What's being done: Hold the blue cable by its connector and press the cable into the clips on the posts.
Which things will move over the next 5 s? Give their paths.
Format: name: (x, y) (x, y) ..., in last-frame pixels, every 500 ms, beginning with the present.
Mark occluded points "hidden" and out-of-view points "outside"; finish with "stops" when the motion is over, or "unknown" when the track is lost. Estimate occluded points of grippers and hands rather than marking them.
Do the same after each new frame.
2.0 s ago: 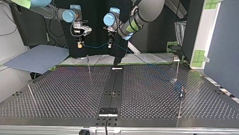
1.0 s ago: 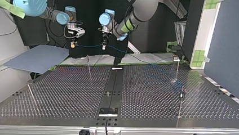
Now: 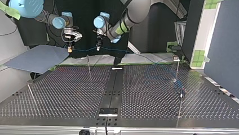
blue cable: (141, 60) (141, 61) (141, 61) (141, 61) (140, 62) (140, 62) (139, 63) (139, 64) (138, 65) (138, 66) (136, 68)
robot's left gripper: (98, 50) (98, 51) (97, 51) (96, 51) (94, 53) (95, 56) (96, 58) (98, 59) (98, 61) (99, 60) (101, 62)
robot's right gripper: (72, 50) (72, 50) (74, 48) (72, 50) (71, 51) (71, 51) (70, 52) (70, 53) stops

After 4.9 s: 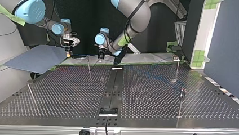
blue cable: (137, 68) (136, 69) (136, 70) (135, 71) (135, 70) (136, 67) (137, 63) stops
robot's left gripper: (101, 62) (102, 62) (101, 65) (101, 66) (101, 66) (99, 64) (93, 59) (91, 56) (89, 53) (92, 52) (92, 52)
robot's right gripper: (70, 54) (69, 57) (69, 58) (67, 62) (66, 63) (67, 63) (68, 63) (69, 63) stops

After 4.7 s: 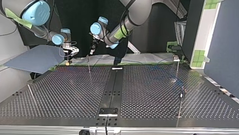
robot's left gripper: (92, 52) (92, 52) (92, 51) (91, 49) (91, 53) (95, 52) (98, 49) (102, 46) (107, 43) (110, 39) (113, 36)

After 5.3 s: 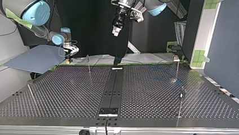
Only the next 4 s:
robot's left gripper: (115, 34) (123, 27) (124, 26) stops
robot's right gripper: (70, 62) (65, 64) stops

